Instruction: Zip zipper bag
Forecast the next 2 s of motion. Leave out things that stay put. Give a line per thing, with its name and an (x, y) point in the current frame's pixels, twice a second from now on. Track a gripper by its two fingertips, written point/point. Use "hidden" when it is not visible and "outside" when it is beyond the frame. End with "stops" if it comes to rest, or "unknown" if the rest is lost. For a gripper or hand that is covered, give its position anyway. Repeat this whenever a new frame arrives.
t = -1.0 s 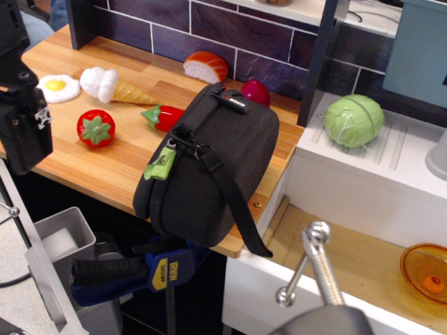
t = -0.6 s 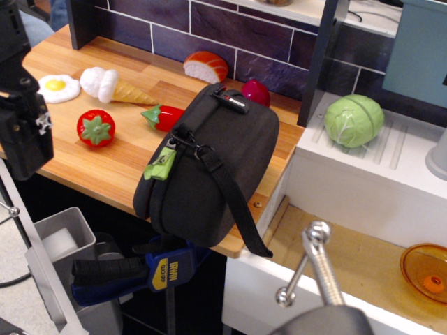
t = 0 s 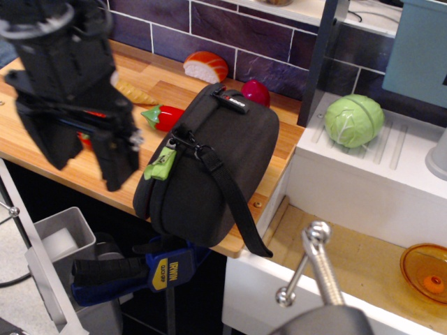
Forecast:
black robot gripper: (59, 168)/(113, 190) (112, 182)/(166, 203) (133, 179)/(186, 202) (144, 187)/(166, 197) (133, 208)/(147, 214)

